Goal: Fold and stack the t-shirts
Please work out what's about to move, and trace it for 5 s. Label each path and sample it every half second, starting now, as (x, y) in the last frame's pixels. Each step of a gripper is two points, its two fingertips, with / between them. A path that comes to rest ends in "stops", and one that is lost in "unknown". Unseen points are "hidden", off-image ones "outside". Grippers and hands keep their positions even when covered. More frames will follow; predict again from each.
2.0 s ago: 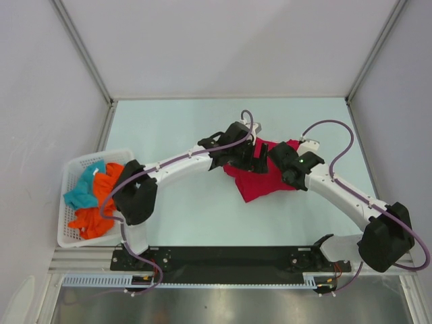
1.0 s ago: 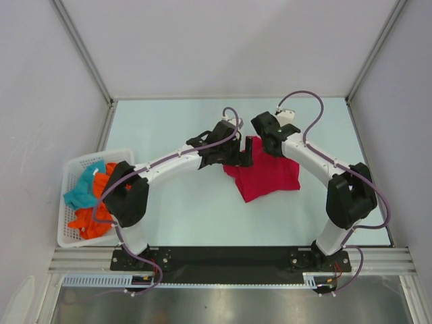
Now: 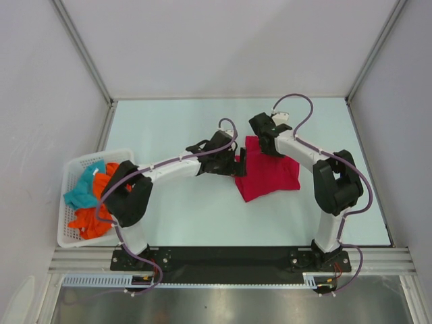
robot's left gripper: (225, 172)/(245, 174) (228, 174)/(248, 176) (238, 173)/(257, 174) (237, 172)/(256, 173) (235, 172)/(254, 173) (240, 166)/(260, 167) (245, 166)/(263, 167) (251, 171)/(253, 172) (251, 172)/(253, 172) (262, 160)/(264, 161) (267, 154)/(269, 154)
robot's right gripper: (271, 152)/(281, 154) (276, 157)/(286, 159) (284, 161)/(293, 163) (280, 164)/(290, 166) (278, 163)/(288, 165) (274, 162)/(283, 163) (273, 162)/(281, 163) (274, 164)/(276, 164) (275, 164)/(275, 164) (283, 157)/(283, 157) (289, 154)/(289, 154)

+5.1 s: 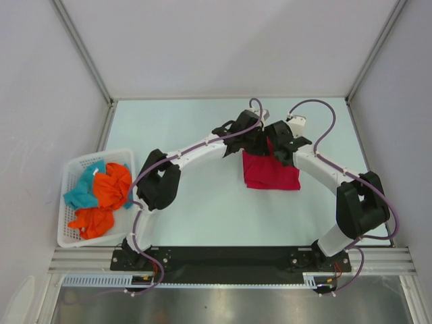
robot's left gripper: (267, 154)/(269, 155) (271, 153)/(273, 153) (273, 149)/(275, 149) (255, 161)/(274, 164) (253, 157)/(273, 160) (254, 150)/(274, 153) (260, 147)/(280, 149) (255, 157)/(274, 159) (249, 158)/(269, 160) stops
robot's right gripper: (289, 154)/(289, 154) (296, 151)/(296, 151) (296, 142)/(296, 142) (292, 151)/(296, 152) (289, 148)/(296, 150) (289, 143)/(296, 145) (297, 150)/(304, 152) (298, 153)/(305, 155) (296, 153)/(303, 155) (296, 162)/(299, 163) (287, 150)/(294, 152)

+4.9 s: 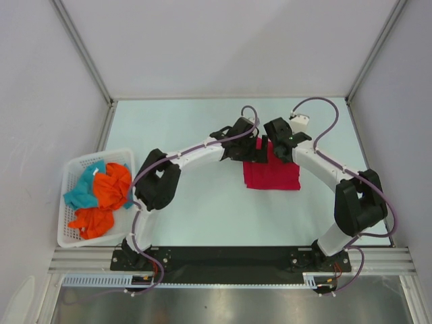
red t-shirt: (272, 164) (272, 164) (272, 164) (272, 164) (272, 164) (272, 164) (274, 163) (276, 161) (281, 158) (295, 154) (306, 151)
robot's left gripper: (247, 160)/(267, 162) (244, 158)/(264, 160) (235, 165)/(256, 168) (233, 164)/(254, 166) (212, 156)/(235, 157) (202, 165)/(225, 166) (198, 167)/(221, 167) (195, 161)/(218, 160) stops
robot's right gripper: (289, 153)/(295, 155) (284, 149)/(291, 151) (282, 161)/(288, 162) (281, 152)/(288, 154) (265, 158)/(272, 159) (255, 183)/(262, 183) (248, 187)/(255, 187) (250, 185)/(257, 185) (258, 170)/(265, 171) (273, 160)/(278, 163) (292, 165)/(296, 169)

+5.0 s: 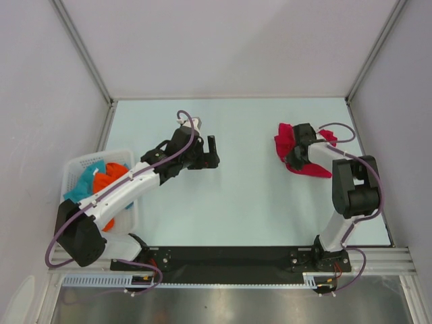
red t-shirt: (306, 151) (310, 151) (311, 151) (311, 152) (312, 152) (320, 153) (338, 156) (348, 158) (354, 159) stops
robot's left gripper: (195, 161)/(218, 160) (197, 158)/(219, 158) (198, 158)/(220, 157) (197, 157)/(219, 157) (196, 157)/(218, 156) (191, 155)/(214, 154) (190, 154)/(212, 153) (191, 155)/(213, 153) (191, 155)/(214, 153) (187, 158)/(209, 156) (167, 163)/(191, 160)
robot's right gripper: (289, 164)/(293, 167) (299, 169)/(303, 172) (263, 158)/(270, 159) (268, 147)/(274, 148) (281, 148)/(287, 150) (291, 148)/(297, 151) (316, 154)/(321, 158) (321, 156)/(326, 160) (317, 156)/(323, 159) (267, 128)/(274, 130) (226, 161)/(234, 161)

